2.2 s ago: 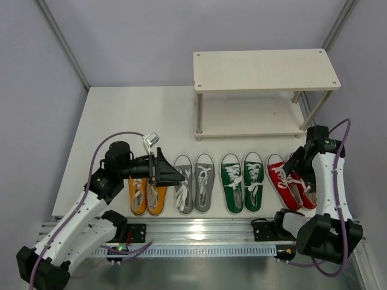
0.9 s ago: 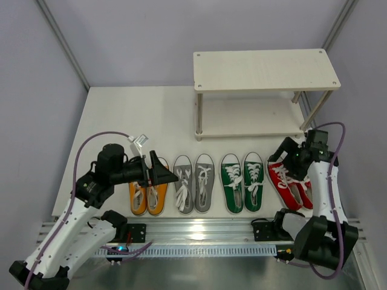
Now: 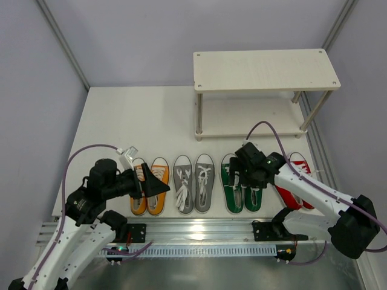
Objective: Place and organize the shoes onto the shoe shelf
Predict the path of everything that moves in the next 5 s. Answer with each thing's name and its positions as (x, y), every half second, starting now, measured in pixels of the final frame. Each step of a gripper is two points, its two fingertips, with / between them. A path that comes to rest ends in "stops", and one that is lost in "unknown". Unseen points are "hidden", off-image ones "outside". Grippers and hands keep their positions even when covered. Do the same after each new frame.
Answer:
green sneaker: (232, 184) (232, 184) (232, 183) (231, 174) (234, 178) (238, 187) (238, 187) (238, 187) (239, 187) (244, 177) (257, 135)
green sneaker: (253, 182) (253, 182) (252, 181) (251, 171) (254, 174) (258, 183) (258, 183) (258, 183) (258, 183) (259, 174) (276, 128)
robot's left gripper: (156, 190)/(169, 187) (154, 195)/(167, 192) stops
robot's right gripper: (230, 184)/(252, 186) (231, 185)/(252, 188) (240, 186)/(242, 186) (240, 170)/(242, 170) (246, 172)/(248, 172) (236, 186)/(252, 187) (234, 180)/(257, 180) (243, 181)/(265, 182) (248, 186)/(252, 186) (254, 183)/(255, 183) (266, 153)/(268, 153)

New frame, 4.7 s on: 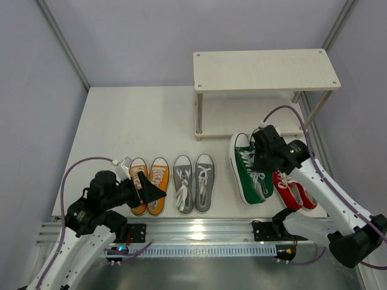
green sneaker: (246, 169) (264, 112) (276, 73) (296, 57) (295, 55) (292, 55) (281, 64) (281, 64) (281, 64) (283, 63) (285, 63)
green sneaker: (261, 165) (286, 103) (301, 64) (322, 51) (321, 50) (316, 51) (308, 60) (308, 60) hidden (308, 60) (307, 59)
robot's left gripper: (152, 198)/(165, 193) (154, 193)/(167, 188) (156, 183)/(170, 179) (161, 176)/(175, 173) (164, 171)/(178, 168) (163, 169)/(178, 168) (163, 167)/(178, 166) (163, 163)/(176, 162) (161, 162)/(173, 161) stops
robot's right gripper: (256, 169)/(257, 169) (278, 124)/(280, 124) (291, 79)/(293, 79) (316, 58)/(318, 58) (308, 59)/(310, 59) (303, 55)/(307, 56) (293, 44)/(311, 51) (307, 45)/(309, 46) (261, 65)/(261, 65) (257, 70)/(257, 70) (271, 69)/(272, 69)

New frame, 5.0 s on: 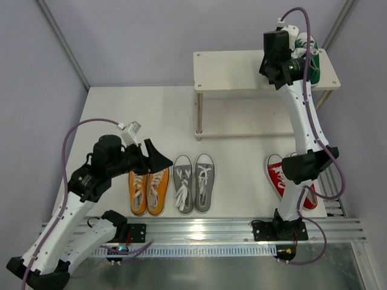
grey sneaker: (183, 184) (183, 184) (183, 184) (183, 184) (183, 184) (183, 184) (183, 184) (189, 187) (198, 183) (206, 149) (220, 68)
grey sneaker: (204, 183) (204, 183) (204, 183) (204, 183) (204, 183) (204, 183) (204, 183) (207, 182) (215, 176) (228, 139) (251, 64)
robot's left gripper: (159, 165)/(172, 163) (158, 164)/(172, 162) (155, 171)/(172, 167) (174, 191)/(196, 193) (177, 180)/(199, 178) (139, 181)/(157, 172) (131, 186)/(148, 176) (127, 189)/(144, 179) (127, 189)/(143, 180) (128, 188)/(144, 180) (129, 187)/(147, 178)
robot's right gripper: (271, 69)/(272, 69) (264, 73)/(265, 73) (222, 112)/(245, 105) (237, 164)/(262, 162) (230, 182)/(252, 180) (189, 187)/(211, 182) (181, 185)/(199, 182) (197, 187)/(198, 186) (207, 184)/(208, 183) (221, 151)/(222, 150) (232, 75)/(234, 75)

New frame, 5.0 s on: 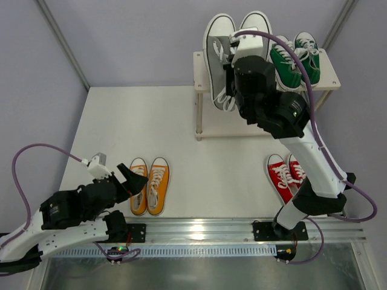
grey sneaker: (221, 62) (221, 60) (220, 62) (218, 64) (215, 68) stops
grey sneaker: (253, 58) (247, 58) (245, 61) (242, 64) (240, 66) stops
orange sneaker: (138, 187) (138, 187) (138, 187) (138, 187) (138, 187) (138, 187) (138, 187) (138, 187) (140, 186) (156, 184) (184, 183)
orange sneaker: (158, 186) (158, 186) (158, 186) (158, 186) (158, 186) (158, 186) (158, 186) (158, 186) (159, 186) (176, 184) (203, 182)
robot's left gripper: (129, 187)/(147, 178) (129, 186)/(146, 178) (126, 187)/(142, 178) (124, 187)/(140, 178) (120, 187)/(136, 178) (120, 187)/(135, 178) (123, 188)/(143, 179) (129, 192)/(152, 187) (150, 188)/(153, 188) (163, 188)/(164, 188) (199, 192)/(199, 192)
robot's right gripper: (233, 71)/(235, 71) (233, 64)/(234, 64) (230, 66)/(232, 66) (228, 64)/(230, 64) (226, 63)/(227, 63) (223, 50)/(246, 48) (243, 95)/(270, 87) (202, 173)/(226, 160) (205, 176)/(229, 166) (219, 175)/(244, 167) (233, 181)/(257, 176)

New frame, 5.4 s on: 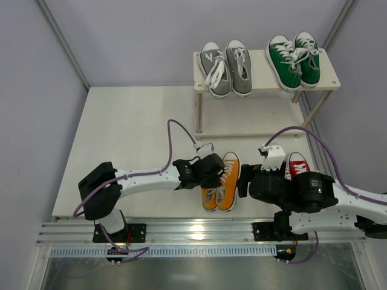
orange sneaker: (229, 181) (234, 188) (235, 189) (235, 189) (233, 189) (230, 189) (231, 189) (231, 189) (231, 189) (232, 184) (230, 178)
robot's left gripper: (219, 183)/(219, 183) (216, 182)/(229, 180) (183, 161)/(200, 156) (142, 184)/(156, 178) (133, 189)/(147, 182) (126, 191)/(138, 183) (122, 192)/(134, 184) stops
robot's right gripper: (238, 183)/(262, 180) (237, 189)/(261, 186) (221, 197)/(244, 195) (214, 195)/(235, 198) (218, 196)/(229, 196) (210, 189)/(220, 189) (204, 188)/(220, 189) (211, 189)/(228, 193) (212, 194)/(226, 198) (223, 195)/(223, 195) (237, 181)/(238, 181)

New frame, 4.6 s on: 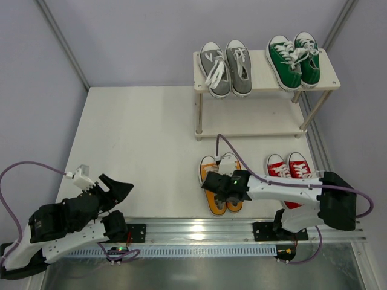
orange sneaker: (212, 185) (211, 181) (210, 182) (203, 182) (202, 181) (205, 181) (221, 165) (223, 149) (216, 122) (214, 112) (215, 112)
orange sneaker: (232, 182) (230, 177) (228, 176) (225, 176) (224, 175) (223, 176) (241, 160) (242, 144) (234, 118) (233, 110) (234, 110)
robot's left gripper: (120, 192)/(132, 184) (120, 192)/(132, 184) (122, 193)/(133, 185) (123, 192)/(133, 185) (123, 192)/(133, 185) (123, 193)/(134, 185) (127, 192)/(138, 185) (130, 190)/(141, 183) stops
robot's right gripper: (225, 194)/(226, 194) (238, 176)/(239, 176) (224, 190)/(224, 190) (209, 189)/(221, 184) (207, 183)/(220, 180) (213, 180)/(214, 180) (231, 165)/(233, 165) (233, 148)/(234, 148) (223, 122)/(224, 122) (222, 113)/(223, 113) (224, 113)/(225, 113)

